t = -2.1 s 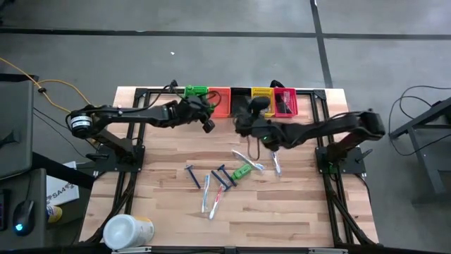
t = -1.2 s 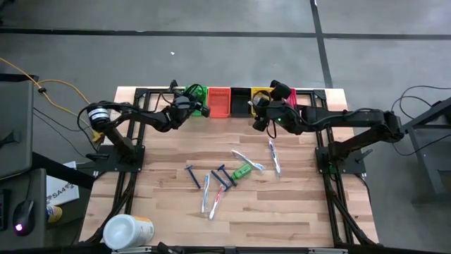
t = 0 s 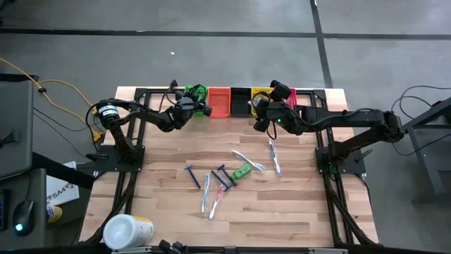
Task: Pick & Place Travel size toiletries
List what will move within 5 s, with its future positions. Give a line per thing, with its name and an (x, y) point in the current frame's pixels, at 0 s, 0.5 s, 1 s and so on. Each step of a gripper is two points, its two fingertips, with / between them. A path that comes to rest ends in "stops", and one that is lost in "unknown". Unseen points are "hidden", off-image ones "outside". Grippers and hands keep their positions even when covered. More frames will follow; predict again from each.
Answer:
small green bottle: (241, 172) (241, 172) (241, 172) hidden hidden hidden hidden hidden hidden (212, 121) (207, 123)
robot's left gripper: (199, 94)/(205, 97) (197, 92)/(203, 95) (196, 96)/(202, 100) (191, 102)/(196, 106) (191, 104)/(196, 109) (191, 105)/(196, 109) (192, 106)/(197, 111) (200, 119)/(203, 124) (203, 119)/(205, 128) (206, 118)/(209, 129) (206, 117)/(209, 129)
robot's right gripper: (255, 105)/(261, 94) (257, 118)/(262, 106) (250, 148)/(249, 136) (242, 171)/(237, 160) (242, 178)/(236, 168) (242, 177)/(239, 171) (239, 159)/(237, 153) (224, 126)/(224, 120) (218, 119)/(219, 114) (214, 121)/(214, 116) (208, 124)/(209, 119)

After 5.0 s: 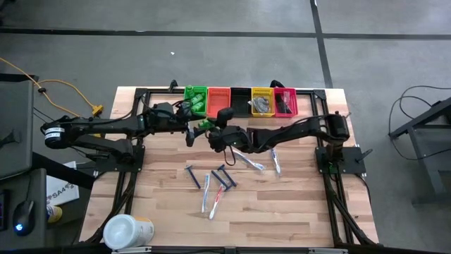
small green bottle: (207, 123) (207, 123) (207, 122) (205, 121) (201, 107) (195, 101) (193, 104) stops
robot's left gripper: (206, 117)/(209, 129) (205, 116)/(209, 127) (206, 119)/(208, 124) (206, 120)/(208, 123) (198, 105)/(201, 108) (193, 93)/(196, 95) (197, 96)/(200, 99) (197, 99)/(200, 102) (197, 102)/(201, 104) (197, 103)/(202, 106) (195, 96)/(201, 100)
robot's right gripper: (208, 124)/(209, 119) (207, 123)/(208, 118) (207, 124)/(207, 118) (206, 126)/(208, 117) (220, 123)/(224, 110) (243, 113)/(248, 99) (247, 112)/(252, 98) (248, 112)/(253, 99) (248, 112)/(253, 99) (248, 112)/(253, 99) (251, 115)/(257, 102)

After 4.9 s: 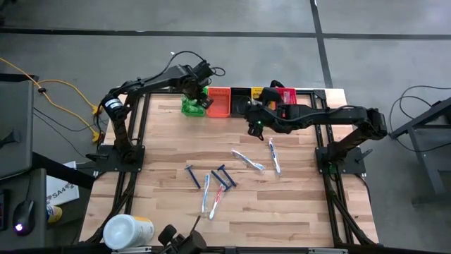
wrapped dark blue toothbrush: (275, 158) (275, 158) (275, 158) (275, 158) (275, 158) (275, 158) (274, 159) (263, 144) (247, 109) (239, 95) (239, 95)
robot's left gripper: (197, 98)/(202, 102) (193, 101)/(198, 107) (184, 116)/(188, 123) (182, 120)/(186, 127) (182, 120)/(186, 127) (182, 122)/(186, 129) (182, 123)/(185, 130) (182, 120)/(186, 127) (185, 116)/(189, 123) stops
robot's right gripper: (250, 113)/(255, 100) (258, 129)/(265, 117) (270, 145)/(281, 136) (278, 155)/(289, 148) (276, 163)/(287, 157) (274, 165)/(281, 161) (278, 167)/(280, 165) (272, 158)/(272, 158) (252, 116)/(252, 116) (239, 103)/(239, 103) (242, 103)/(245, 101)

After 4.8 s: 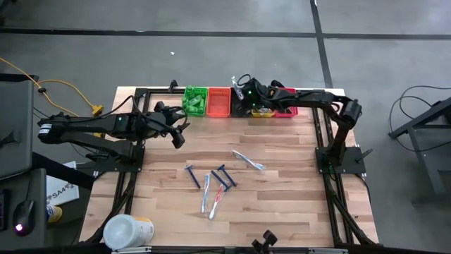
wrapped light blue toothbrush: (248, 160) (248, 160) (248, 160) (248, 160) (248, 160) (248, 160) (248, 160) (246, 146) (244, 128) (239, 101) (240, 96)
robot's left gripper: (186, 115)/(190, 122) (185, 116)/(190, 123) (186, 119)/(190, 126) (183, 129)/(186, 136) (182, 135)/(184, 143) stops
robot's right gripper: (242, 102)/(243, 101) (243, 102)/(247, 100) (246, 121)/(249, 118) (254, 157)/(257, 153) (254, 168)/(259, 161) (252, 166)/(257, 160) (254, 165)/(256, 161) (258, 164)/(258, 163) (253, 139)/(253, 139) (241, 106)/(241, 106) (241, 102)/(242, 102)

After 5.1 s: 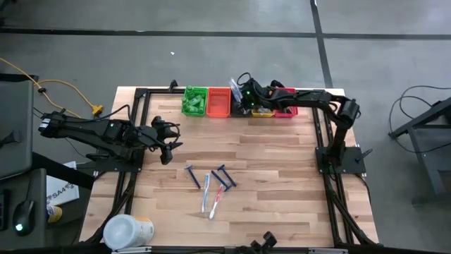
robot's right gripper: (242, 102)/(243, 102) (241, 104)/(244, 102) (240, 104)/(245, 101) (238, 101)/(245, 96) (238, 104)/(244, 99) (240, 104)/(243, 101) (240, 97)/(240, 97) (242, 97)/(243, 97) (239, 102)/(244, 100) (242, 108)/(246, 105) (242, 137)/(245, 133)

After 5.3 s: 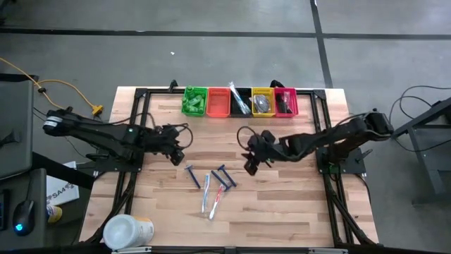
robot's left gripper: (180, 142)/(184, 147) (181, 152)/(186, 157) (186, 160)/(189, 164) (183, 165)/(187, 169) (184, 166)/(188, 171) (184, 167)/(188, 171) (184, 167)/(188, 173) (184, 168)/(188, 173) (183, 168)/(187, 173) stops

